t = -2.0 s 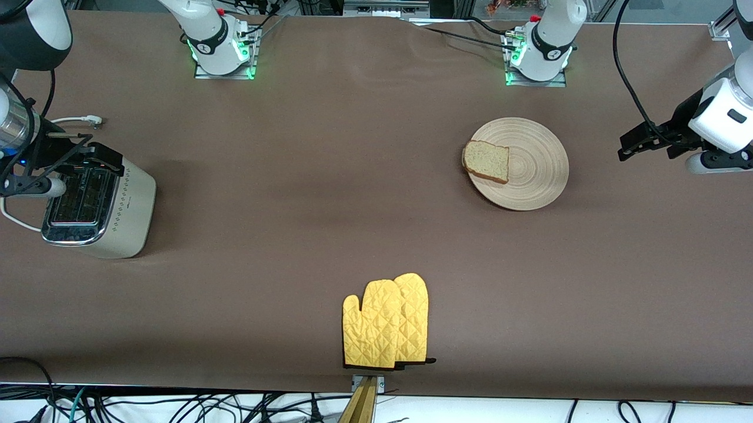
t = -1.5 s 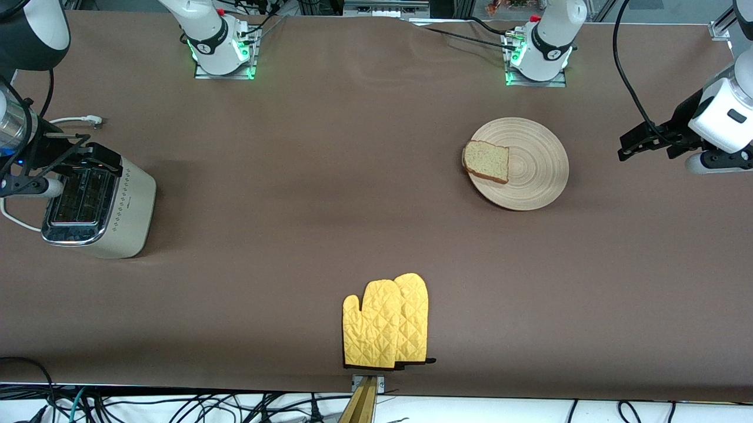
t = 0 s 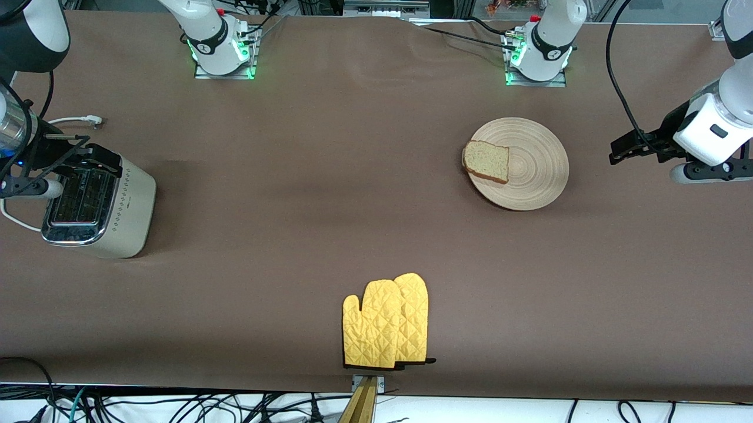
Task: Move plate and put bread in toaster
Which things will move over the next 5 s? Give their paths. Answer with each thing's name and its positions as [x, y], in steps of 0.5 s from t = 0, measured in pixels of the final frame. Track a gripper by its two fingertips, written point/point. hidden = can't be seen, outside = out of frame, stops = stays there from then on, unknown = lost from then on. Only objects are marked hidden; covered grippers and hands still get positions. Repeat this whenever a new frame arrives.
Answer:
robot's left gripper: [612, 160]/[656, 157] [621, 157]/[664, 153] [624, 158]/[666, 153] [615, 154]/[657, 150] [614, 152]/[656, 149] [619, 153]/[652, 148] [641, 165]/[663, 161] [672, 169]/[679, 170] [660, 168]/[655, 177] [615, 171]/[606, 182] [584, 167]/[577, 179]

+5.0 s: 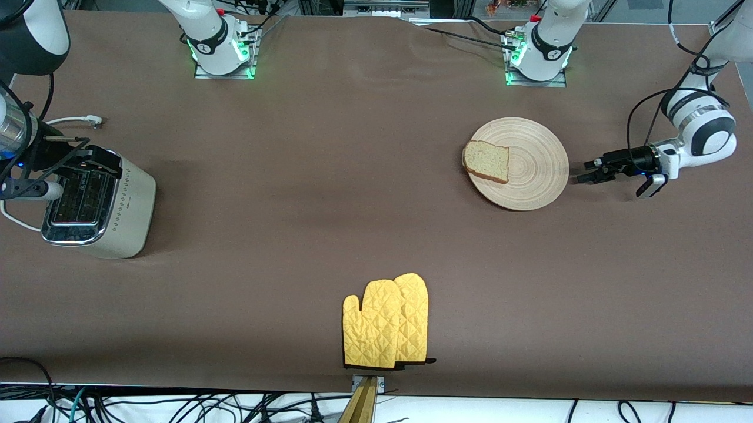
round wooden plate: [518, 163] [517, 163] [514, 160] [518, 162] [498, 171] [429, 183] [377, 189] [363, 191] stops
slice of bread: [486, 161] [486, 161] [483, 161] [488, 164] [462, 173] [392, 189] [344, 200] [331, 202] stops
robot's left gripper: [585, 167]/[578, 179] [569, 164]/[563, 176] [554, 161]/[552, 167] [558, 168]/[557, 169] [549, 181]/[549, 182] [476, 191]/[476, 192] [412, 191]/[413, 192] [404, 192]/[405, 193] [401, 192]/[402, 193] [407, 197]/[413, 206] [432, 204]/[442, 215]
robot's right gripper: [73, 174]/[118, 175] [73, 175]/[118, 175] [73, 175]/[118, 175] [73, 175]/[118, 175] [71, 175]/[117, 176] [68, 177]/[113, 179] [72, 180]/[115, 182] [83, 186]/[125, 188] [109, 186]/[149, 186] [134, 201]/[170, 201] [197, 225]/[225, 225]

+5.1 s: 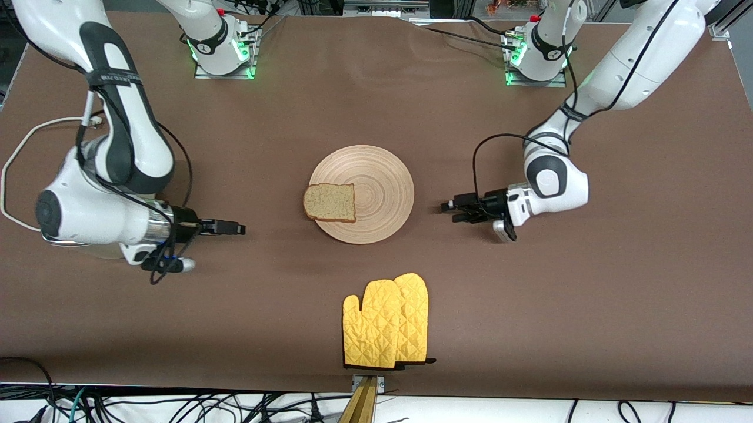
slice of bread: [329, 202] [329, 202] [329, 202] [329, 202] [329, 202] [329, 202] [331, 202] [336, 201] [339, 201] [344, 200] [349, 200]
robot's left gripper: [442, 209]/[453, 219] [468, 228]/[483, 231] [496, 227]/[521, 226] [542, 212]/[577, 214] [561, 203]/[600, 206] [585, 190]/[628, 191] [616, 196]/[661, 195] [630, 198]/[675, 195] [612, 165]/[658, 162] [606, 149]/[652, 146] [608, 149]/[654, 146]
robot's right gripper: [216, 230]/[243, 230] [276, 232]/[302, 231] [289, 235]/[312, 232] [296, 225]/[317, 220] [297, 216]/[317, 209] [298, 211]/[316, 206] [305, 209]/[315, 206] [310, 208]/[312, 207] [310, 207]/[318, 204] [318, 205]/[320, 205] [324, 207]/[324, 207]

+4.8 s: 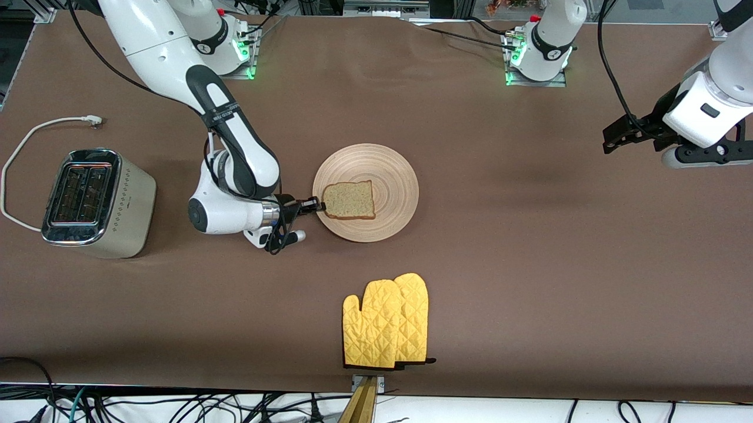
slice of bread: [348, 200] [349, 200] [347, 203] [341, 199] [336, 195] [326, 190] [295, 188] [241, 185] [177, 181] [111, 172] [78, 164]
robot's right gripper: [323, 206]/[323, 206] [325, 209]/[325, 209] [323, 207]/[323, 207] [314, 196]/[314, 196] [322, 187]/[322, 187] [317, 182]/[317, 182] [278, 177]/[279, 177] [219, 172]/[219, 172] [153, 167]/[154, 167] [82, 156]/[82, 156] [48, 147]/[48, 147]

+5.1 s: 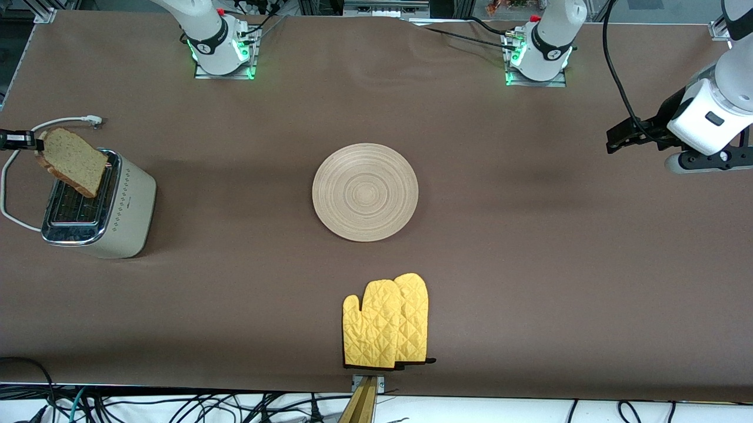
slice of bread: [72, 162] [63, 163] [57, 167] [63, 176] [70, 185] [76, 192] [83, 198] stops
robot's right gripper: [42, 145]/[43, 145] [28, 144]/[29, 144] [24, 151]/[24, 151] [27, 162]/[28, 162] [37, 172]/[37, 172] [61, 188]/[62, 188] [61, 197]/[77, 196] [70, 210]/[108, 204] [125, 204]/[165, 200] [87, 182]/[130, 177] [66, 174]/[110, 171]

